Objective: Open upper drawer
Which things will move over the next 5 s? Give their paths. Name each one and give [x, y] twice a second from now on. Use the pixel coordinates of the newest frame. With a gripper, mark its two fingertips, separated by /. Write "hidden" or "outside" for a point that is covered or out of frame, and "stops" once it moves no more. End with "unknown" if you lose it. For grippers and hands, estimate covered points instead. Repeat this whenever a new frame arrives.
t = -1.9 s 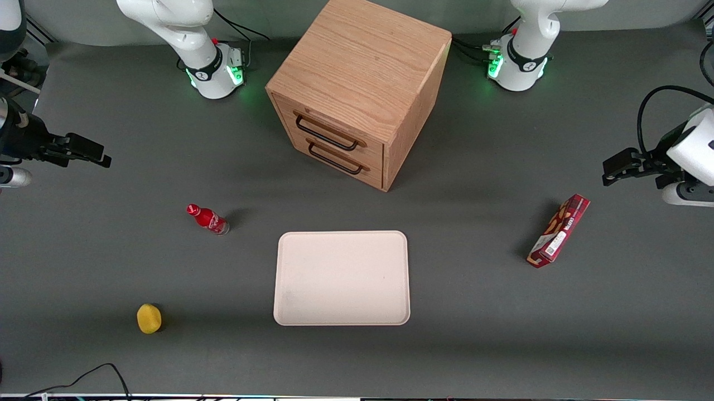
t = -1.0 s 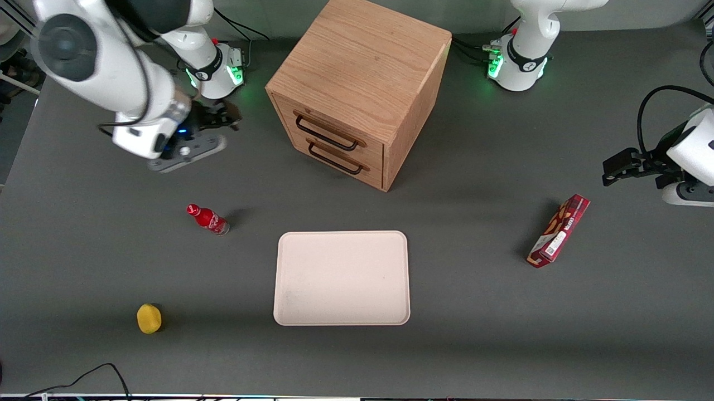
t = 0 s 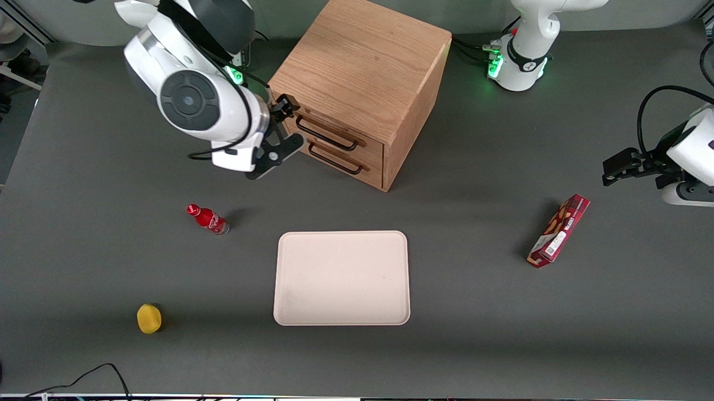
gripper: [259, 137]/[290, 114] [268, 150]/[294, 121] [280, 156]/[299, 124] [288, 162]/[306, 131] [299, 166]/[317, 136] [301, 166]/[320, 137] [306, 161]/[324, 132] [307, 159]/[325, 130] [309, 160]/[327, 131] [312, 162]/[330, 134] [313, 164]/[331, 136]

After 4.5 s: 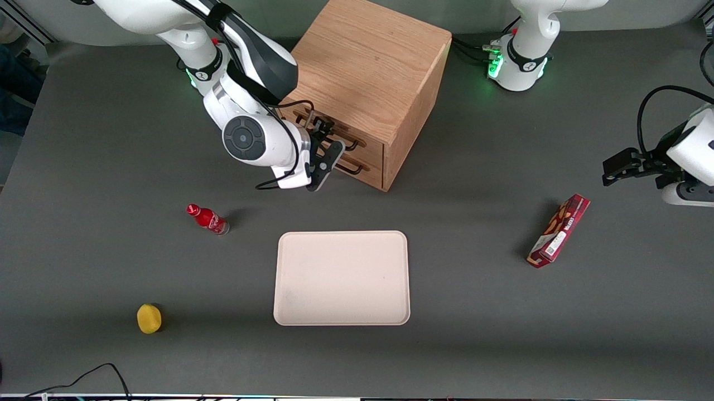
upper wooden drawer with black handle: [351, 90] [351, 90] [351, 90] [350, 93] [345, 102] [340, 110] [335, 119] [329, 129] [324, 138] [318, 147] [313, 155]
gripper: [312, 162]/[330, 134] [313, 164]/[331, 136] [312, 166]/[330, 138] [310, 168]/[329, 140] [301, 180]/[320, 153] [298, 190]/[319, 162] [295, 201]/[316, 174] [286, 214]/[308, 188] [276, 224]/[299, 199] [270, 232]/[294, 207] [261, 241]/[286, 217]

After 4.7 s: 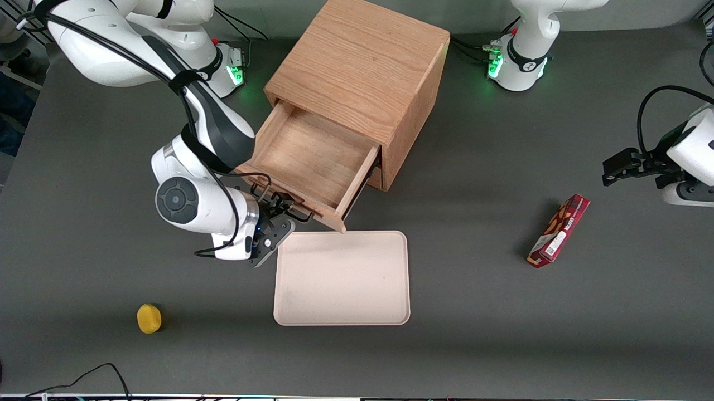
upper wooden drawer with black handle: [316, 150] [310, 159] [306, 166] stops
gripper: [266, 236]/[290, 211] [259, 244]/[284, 219] [254, 248]/[279, 223] [247, 250]/[273, 226] [245, 249]/[270, 224] [243, 242]/[268, 216] [230, 233]/[257, 206] [164, 211]/[198, 184] [83, 174]/[127, 152] [77, 137]/[122, 123] [64, 110]/[107, 102]

